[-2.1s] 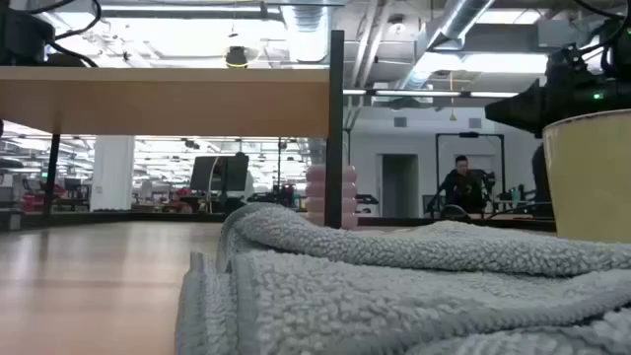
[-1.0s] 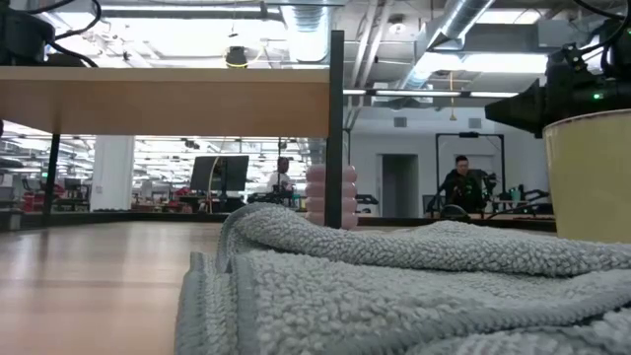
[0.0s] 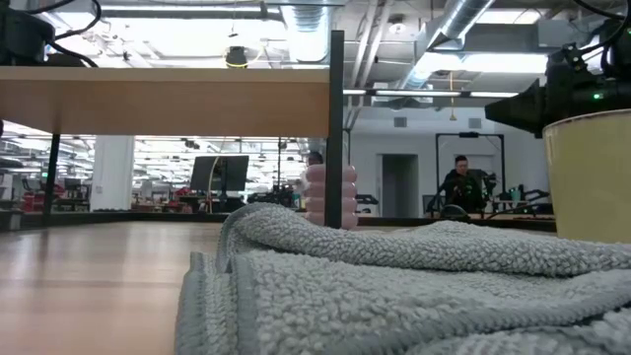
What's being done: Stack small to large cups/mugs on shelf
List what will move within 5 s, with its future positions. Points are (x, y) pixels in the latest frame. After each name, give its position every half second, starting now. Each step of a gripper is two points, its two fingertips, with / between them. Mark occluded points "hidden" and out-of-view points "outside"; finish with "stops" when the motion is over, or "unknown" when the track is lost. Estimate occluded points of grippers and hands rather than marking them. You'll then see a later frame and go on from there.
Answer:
robot's right gripper: (486, 109)/(486, 117) (486, 109)/(486, 117) (486, 109)/(486, 117) (486, 109)/(486, 117) (486, 109)/(486, 117) (486, 109)/(486, 117) (486, 109)/(486, 117) (486, 109)/(486, 117) (486, 109)/(486, 116) (486, 107)/(486, 118) (492, 71)/(491, 84)

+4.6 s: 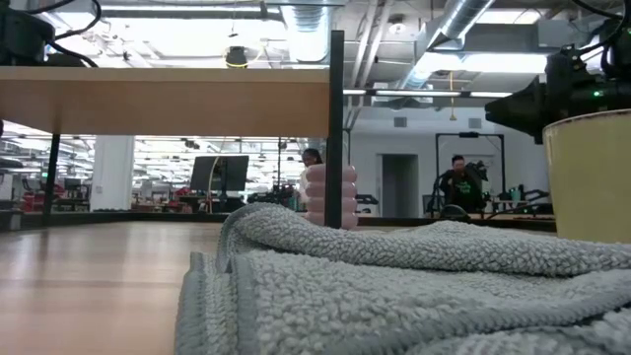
robot's right gripper: (486, 107)/(486, 118) (494, 56)/(492, 70) (490, 18)/(484, 34) (531, 52)/(517, 69) (565, 73)/(544, 87) (595, 94)/(568, 103) (590, 92)/(564, 102) (609, 121)/(581, 130) (623, 116)/(588, 128) outside/(601, 148) outside/(607, 157)

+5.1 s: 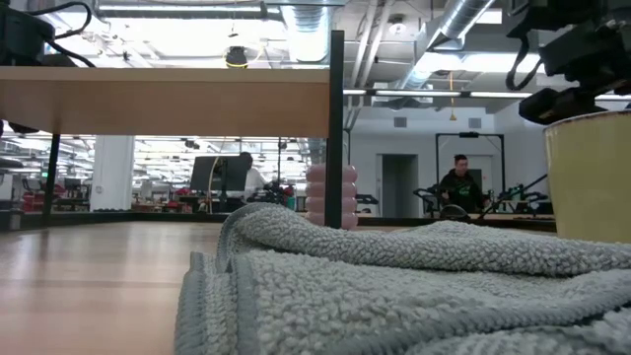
yellow-green mug with white handle: (615, 183) (615, 183) (612, 184) (599, 184) (590, 184) (584, 183) (577, 182) (558, 178) (539, 174) (499, 137) (460, 105)
robot's right gripper: outside/(607, 160) outside/(615, 176) outside/(614, 183) outside/(623, 180) outside/(618, 180) (628, 178)/(611, 181) (625, 178)/(609, 182) (626, 178)/(609, 182) (591, 164)/(578, 167) (555, 132)/(547, 136) (518, 108)/(512, 112)

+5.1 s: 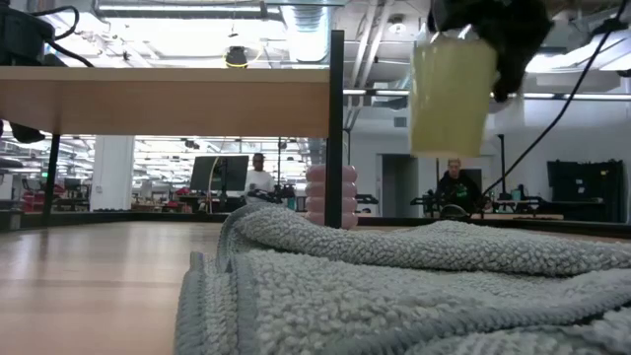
yellow-green mug with white handle: (453, 99) (427, 51) (401, 54) (360, 26) (324, 18) (296, 10) (287, 5) (278, 17) (282, 27) (288, 30) (290, 31)
robot's left gripper: (89, 112)/(105, 107) (100, 114)/(114, 109) (109, 116)/(122, 110) stops
robot's right gripper: (506, 93)/(500, 98) (475, 51)/(473, 56) (447, 50)/(446, 55) (396, 13)/(397, 20) outside/(361, 8) outside outside outside (316, 23)/(321, 32) (330, 31)/(336, 40) (332, 28)/(339, 39)

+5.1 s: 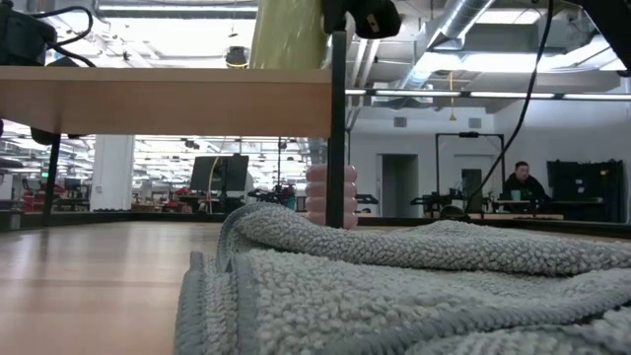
yellow-green mug with white handle: (290, 31) (286, 28) (281, 26) (276, 25) stops
robot's right gripper: (332, 28)/(338, 38) (323, 16)/(330, 29) (322, 16)/(329, 29) (313, 11)/(319, 25) (312, 11)/(318, 24) (311, 12)/(318, 25) (311, 12)/(318, 25) (309, 10)/(318, 27) (309, 6)/(319, 27) (318, 10)/(328, 30) (324, 11)/(334, 31)

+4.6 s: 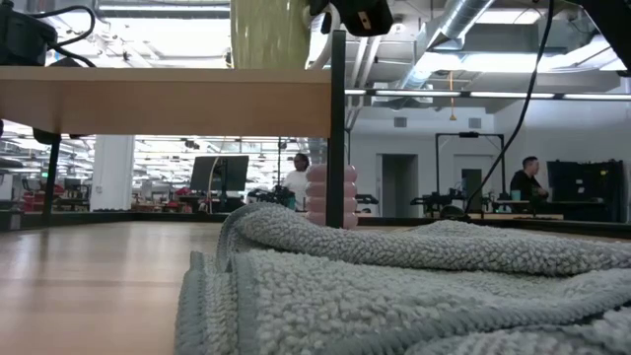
robot's right gripper: (318, 10)/(328, 30) (329, 12)/(339, 32) (328, 14)/(337, 33) (333, 14)/(344, 36) (331, 8)/(348, 41) (338, 2)/(354, 38) outside/(352, 31) outside/(341, 20) outside/(343, 11) outside outside

